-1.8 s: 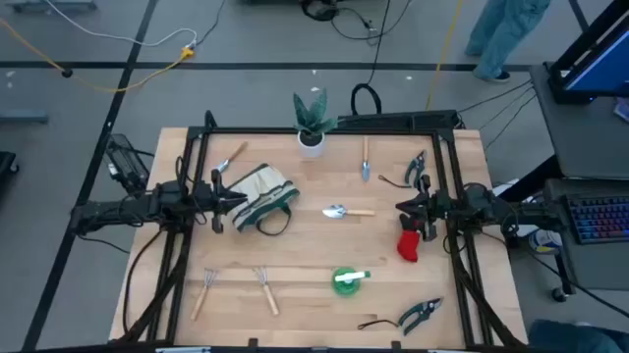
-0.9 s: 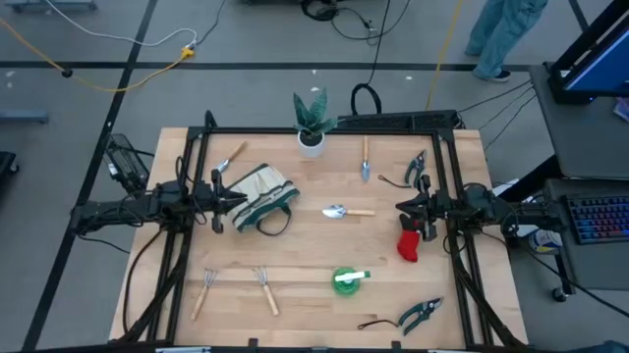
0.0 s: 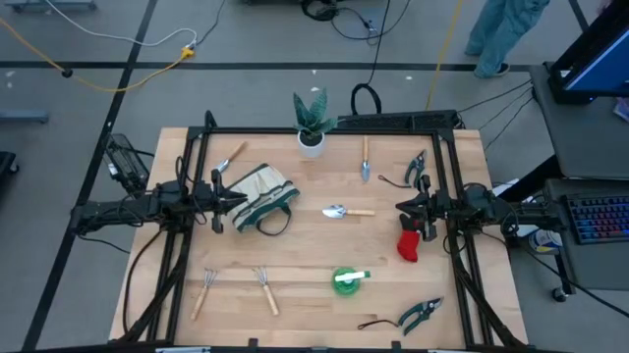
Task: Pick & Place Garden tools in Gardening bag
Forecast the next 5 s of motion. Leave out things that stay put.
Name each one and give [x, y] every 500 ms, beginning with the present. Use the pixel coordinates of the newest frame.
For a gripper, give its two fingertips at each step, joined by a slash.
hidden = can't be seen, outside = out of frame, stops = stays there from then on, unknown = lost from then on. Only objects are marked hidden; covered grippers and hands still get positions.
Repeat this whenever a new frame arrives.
robot's left gripper: [248, 197]/[248, 200] [248, 197]/[248, 200] [248, 197]/[248, 200] [248, 197]/[248, 200] [247, 194]/[247, 197] [246, 193]/[246, 196] [245, 191]/[246, 195] [245, 185]/[246, 196] [243, 179]/[246, 192] [249, 183]/[251, 196] [262, 191]/[263, 203]
robot's right gripper: [395, 209]/[395, 209] [395, 209]/[395, 209] [395, 209]/[395, 209] [395, 209]/[395, 209] [397, 206]/[397, 206] [399, 200]/[399, 198] [399, 203]/[399, 195] [399, 206]/[399, 197] [395, 213]/[394, 204] stops

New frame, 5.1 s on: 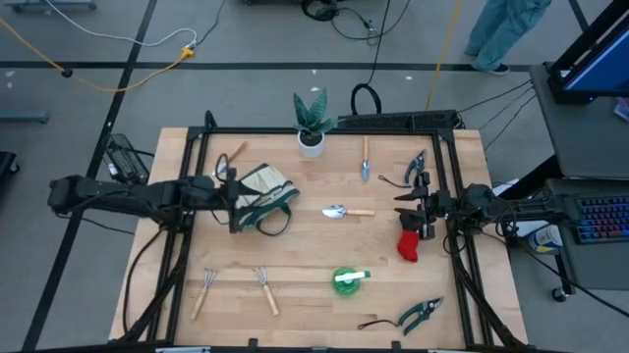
robot's left gripper: [263, 195]/[264, 208] [265, 207]/[266, 220] [265, 206]/[268, 217] [266, 206]/[268, 219] [269, 203]/[271, 218] [270, 210]/[271, 223] [265, 203]/[267, 216] [262, 198]/[264, 211] [258, 196]/[259, 198] [260, 198]/[260, 198] [268, 202]/[268, 204]

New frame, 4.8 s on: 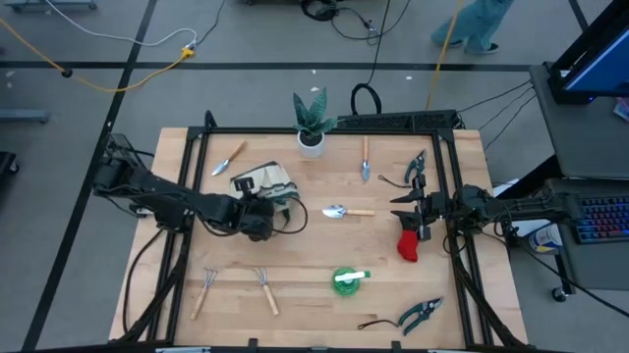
green and beige gardening bag: [264, 194] [271, 210] [277, 225] [283, 240] [280, 240] [278, 235] [278, 224] [277, 215] [277, 211] stops
robot's left gripper: [264, 199]/[264, 200] [273, 209]/[273, 209] [282, 219]/[282, 220] [280, 221]/[280, 222] [278, 221]/[278, 222] [275, 214]/[275, 215] [275, 199]/[275, 202] [274, 189]/[274, 193] [273, 182]/[273, 189] stops
robot's right gripper: [390, 214]/[389, 206] [390, 214]/[390, 205] [390, 214]/[390, 205] [390, 214]/[390, 206] [390, 214]/[390, 205] [390, 214]/[390, 205] [390, 214]/[390, 205] [390, 214]/[390, 205] [394, 210]/[393, 198] [391, 210]/[391, 196] [379, 210]/[379, 195]

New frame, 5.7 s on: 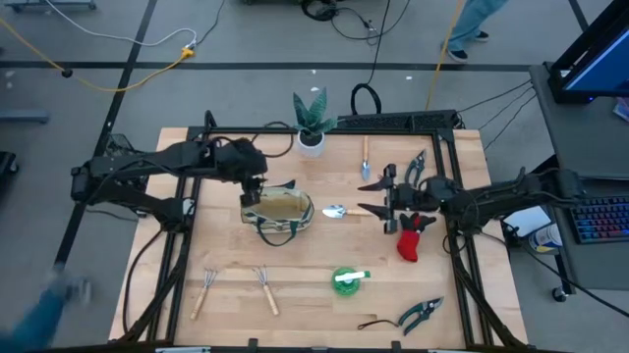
robot's left gripper: [265, 171]/[266, 179] [245, 157]/[248, 165] [227, 142]/[232, 149] [223, 139]/[229, 145] [222, 138]/[227, 144] [226, 140]/[231, 145] [229, 143]/[234, 147] [232, 146]/[237, 150] stops
robot's right gripper: [357, 203]/[357, 189] [339, 188]/[342, 175] [331, 176]/[335, 164] stops

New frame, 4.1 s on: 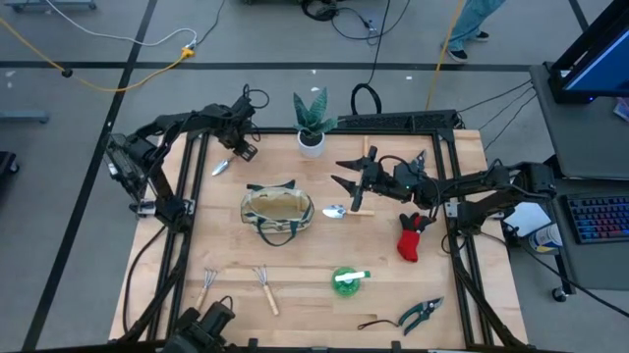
narrow trowel with wooden handle: [229, 159] [229, 159] [229, 159] [229, 159] [229, 159] [229, 159] [228, 151] [225, 144] [224, 140] [229, 141] [235, 143]
robot's left gripper: [233, 149]/[238, 153] [234, 149]/[239, 153] [236, 148]/[241, 152] [237, 149]/[240, 151] [237, 149]/[239, 151] [237, 149]/[240, 151] [236, 141]/[239, 143] [232, 131]/[234, 133] [230, 127]/[233, 129] [235, 127]/[237, 129] [246, 136]/[248, 139]

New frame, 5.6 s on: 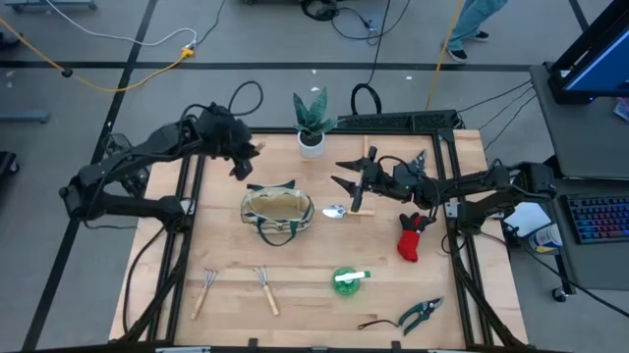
narrow trowel with wooden handle: [247, 156] [258, 174] [263, 191] [268, 199] [275, 200] [274, 203] [272, 206] stops
robot's left gripper: [257, 150]/[258, 153] [272, 170]/[272, 174] [277, 190]/[277, 194] [286, 196]/[285, 201] [289, 197]/[289, 201] [289, 204]/[289, 208] [287, 206]/[287, 210] stops

